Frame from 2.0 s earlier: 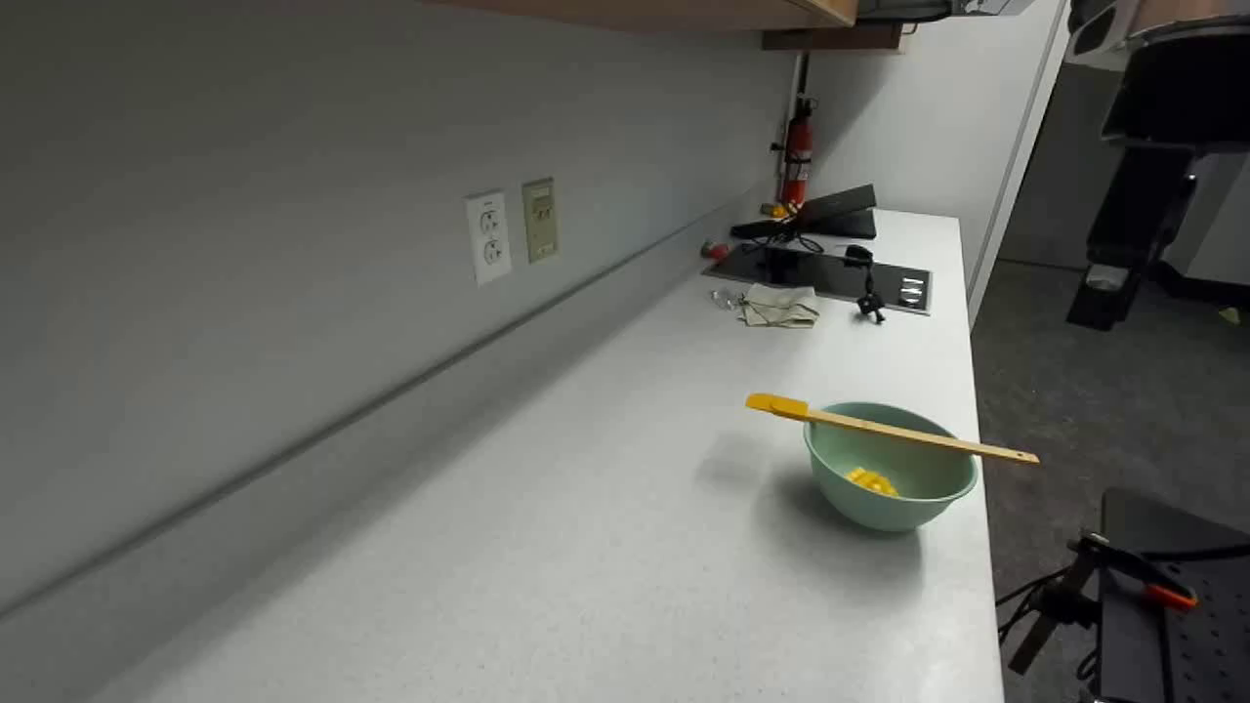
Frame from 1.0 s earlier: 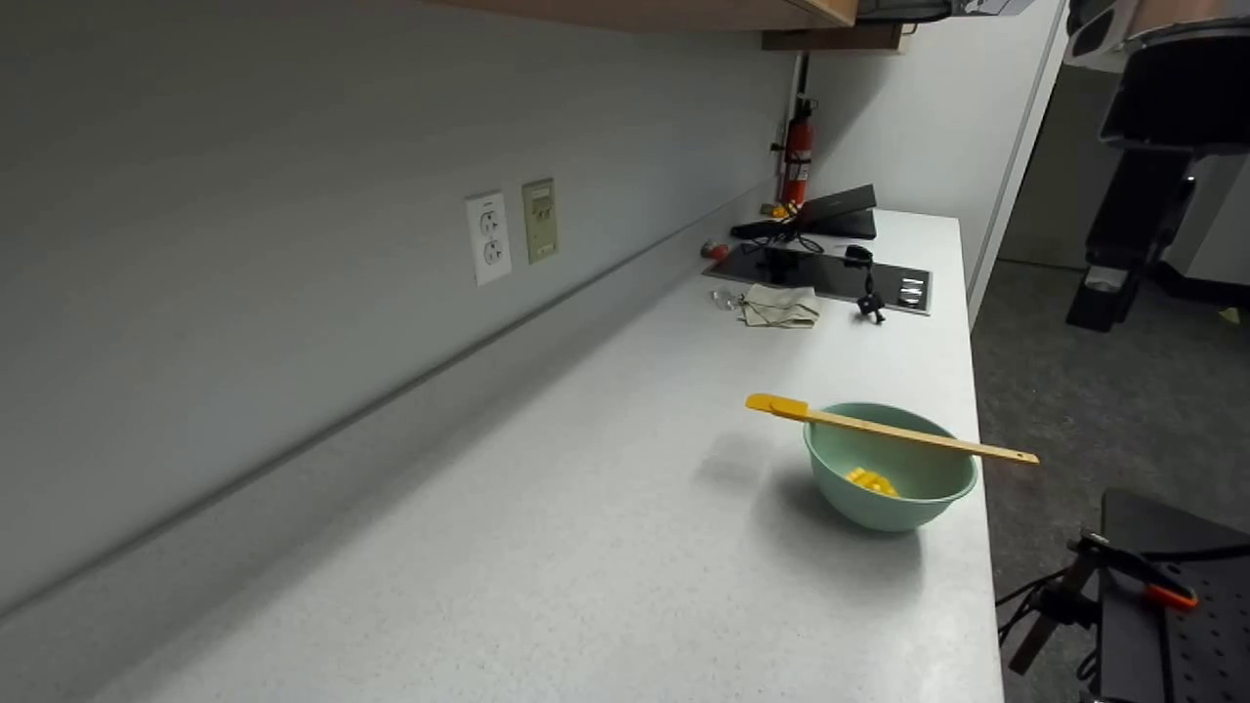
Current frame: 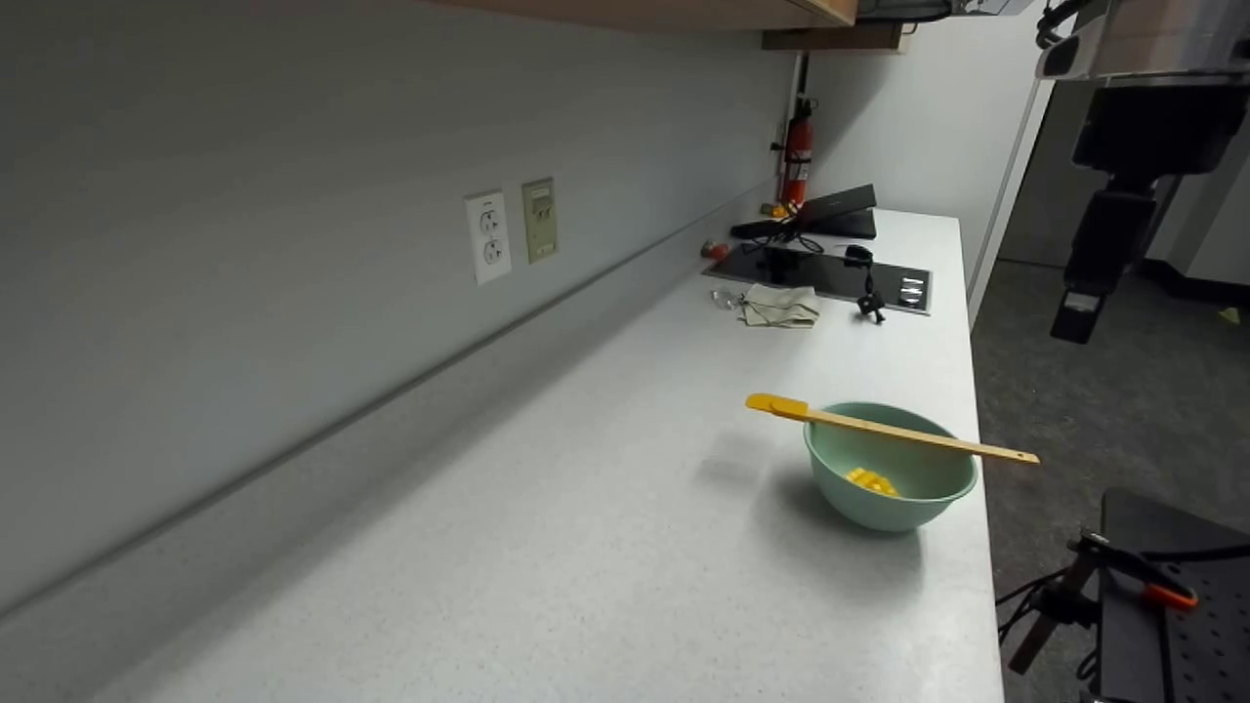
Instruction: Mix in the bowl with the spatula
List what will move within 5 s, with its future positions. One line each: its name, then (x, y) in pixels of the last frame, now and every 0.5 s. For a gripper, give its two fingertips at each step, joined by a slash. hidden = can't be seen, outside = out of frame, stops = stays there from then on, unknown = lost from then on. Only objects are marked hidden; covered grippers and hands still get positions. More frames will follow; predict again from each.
gripper: (1085, 305)/(1069, 335) (1079, 316)/(1066, 350) (1091, 341)/(1101, 388) (1070, 342)/(1080, 388) (1001, 347)/(1014, 391) (998, 355)/(1009, 399) (978, 371)/(998, 416) (943, 372)/(963, 416) (927, 383)/(948, 426) (921, 405)/(947, 444) (899, 412)/(919, 452)

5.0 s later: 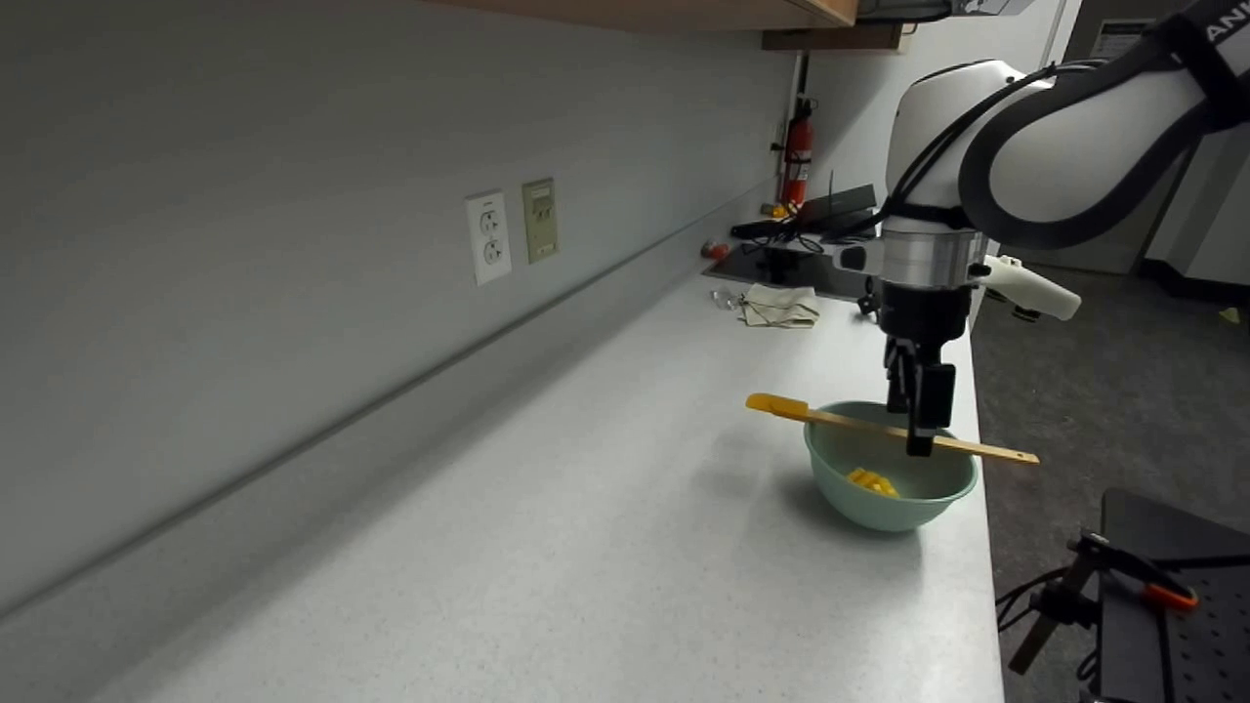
yellow spatula with wooden handle: (889, 430) (889, 430) (884, 430) (881, 428) (909, 400) (937, 372) (963, 360) (986, 392) (993, 409) (991, 418) (971, 422)
gripper: (899, 412)/(919, 452) (888, 434)/(901, 465) (899, 443)/(908, 466) (899, 459)/(901, 463) (884, 434)/(886, 439) (929, 388)/(932, 393) (989, 367)/(993, 373) (1020, 404)/(1025, 408) (1036, 409)/(1041, 414) (1025, 426)/(1030, 431) (1004, 430)/(1008, 434)

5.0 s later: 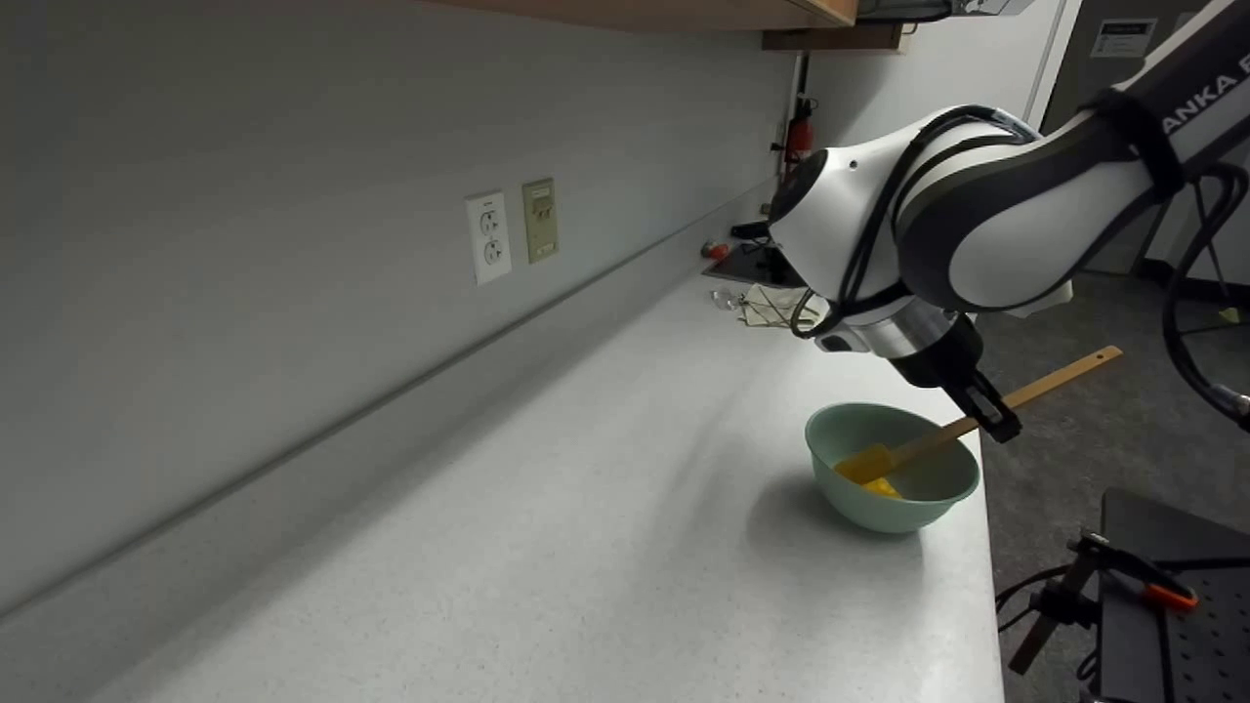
yellow spatula with wooden handle: (971, 422) (993, 410) (1004, 403) (1006, 411) (978, 418) (969, 412) (1002, 398) (1004, 411) (981, 415) (958, 399) (972, 406)
gripper: (1004, 430)/(1008, 434) (1030, 415)/(1035, 420) (1040, 404)/(1045, 409) (1045, 413)/(1050, 417) (1009, 423)/(1013, 428) (996, 420)/(1000, 425) (1043, 400)/(1047, 404) (1047, 415)/(1052, 420) (1013, 424)/(1017, 429) (993, 410)/(997, 414) (1014, 414)/(1018, 418)

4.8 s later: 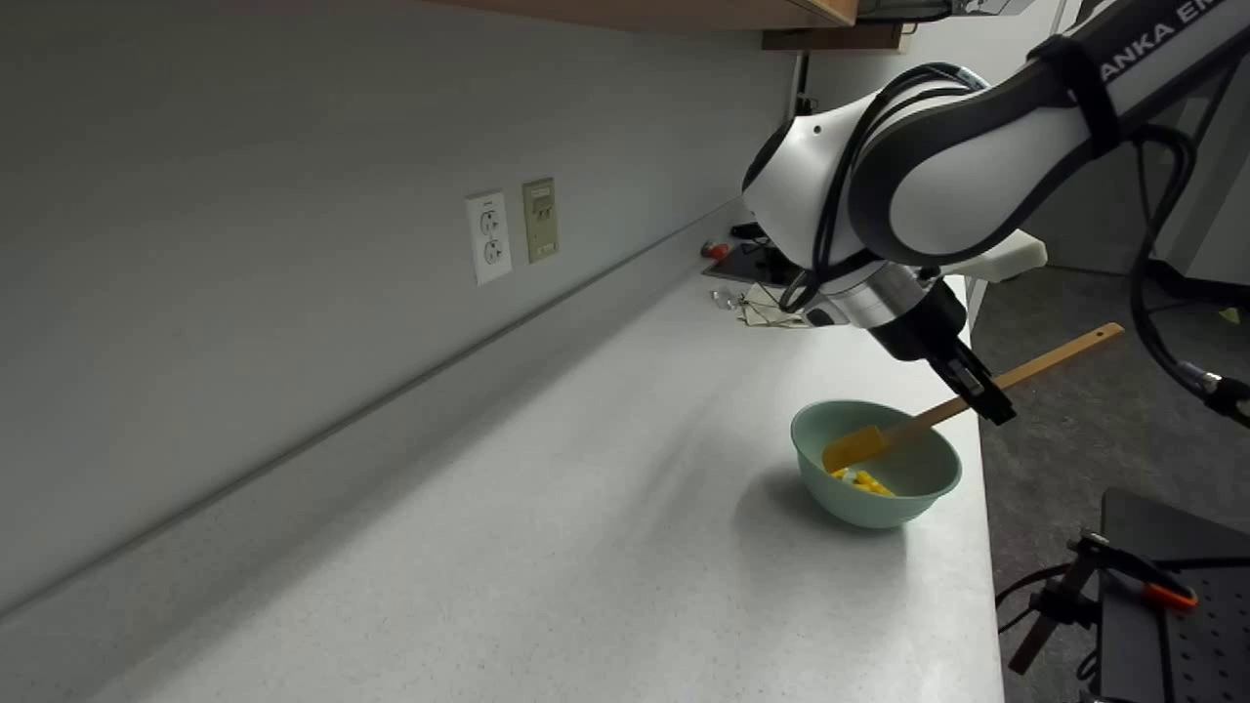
gripper: (1002, 412)/(1006, 416) (1024, 416)/(1029, 421) (1025, 426)/(1029, 430) (1007, 426)/(1011, 431) (1013, 413)/(1018, 418) (1051, 392)/(1056, 397) (1018, 409)/(1023, 414) (988, 416)/(992, 420) (970, 410)/(974, 414) (999, 384)/(1003, 388) (1024, 384)/(1029, 388)

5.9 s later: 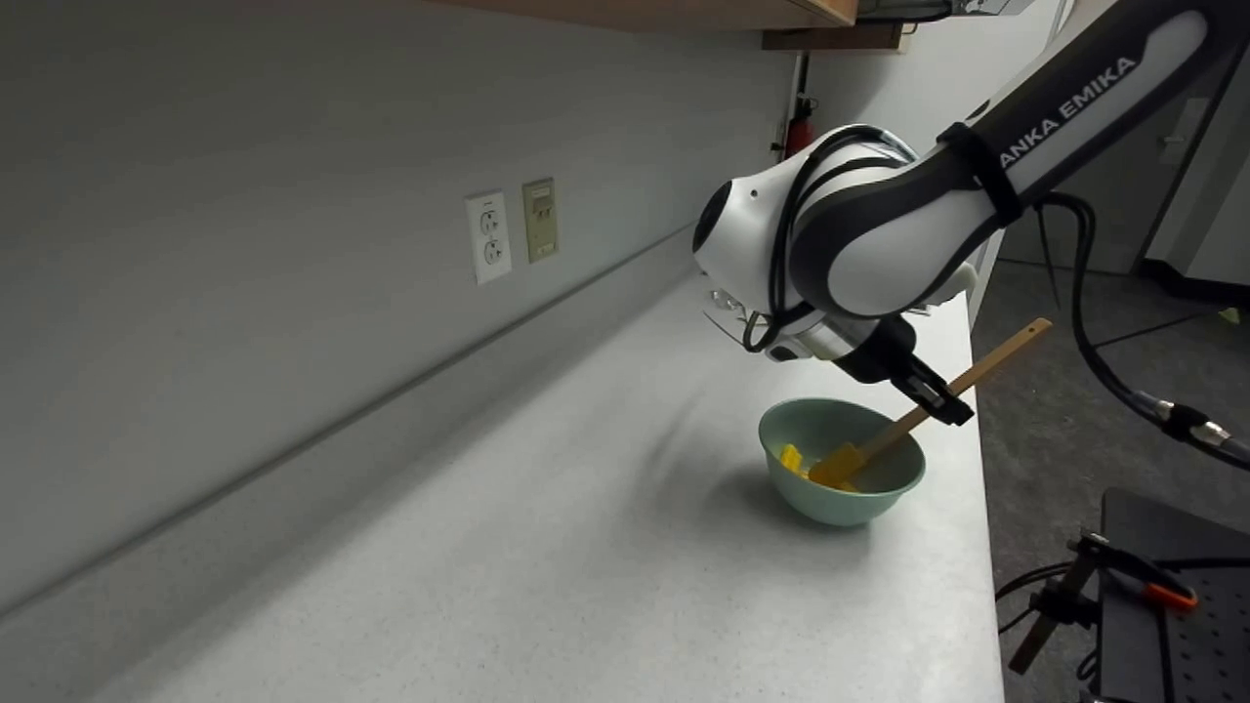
yellow spatula with wooden handle: (926, 408) (932, 397) (939, 386) (963, 396) (941, 410) (928, 409) (935, 396) (941, 383) (939, 389) (919, 405) (912, 401)
gripper: (961, 413)/(965, 417) (950, 401)/(954, 405) (966, 389)/(970, 393) (1002, 395)/(1008, 400) (974, 417)/(978, 421) (961, 418)/(965, 422) (957, 403)/(961, 407) (964, 388)/(968, 392) (990, 391)/(995, 395) (949, 419)/(953, 423) (935, 415)/(939, 419)

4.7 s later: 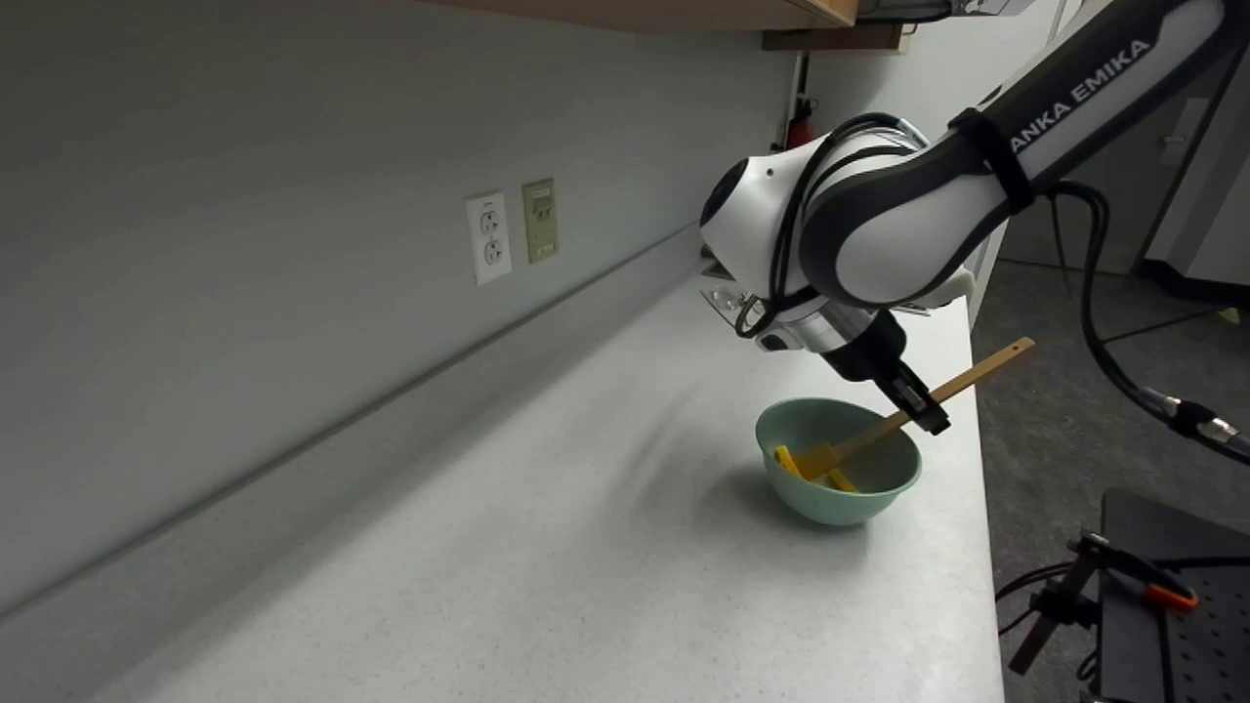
yellow spatula with wooden handle: (910, 412) (913, 392) (916, 372) (937, 376) (933, 396) (931, 420) (920, 430) stops
gripper: (938, 423)/(941, 427) (933, 401)/(937, 405) (945, 379)/(949, 383) (971, 384)/(976, 388) (965, 405)/(969, 409) (952, 418)/(957, 424) (919, 393)/(949, 425) (909, 375)/(957, 423) (934, 348)/(993, 400) (940, 318)/(996, 373) (906, 305)/(950, 362)

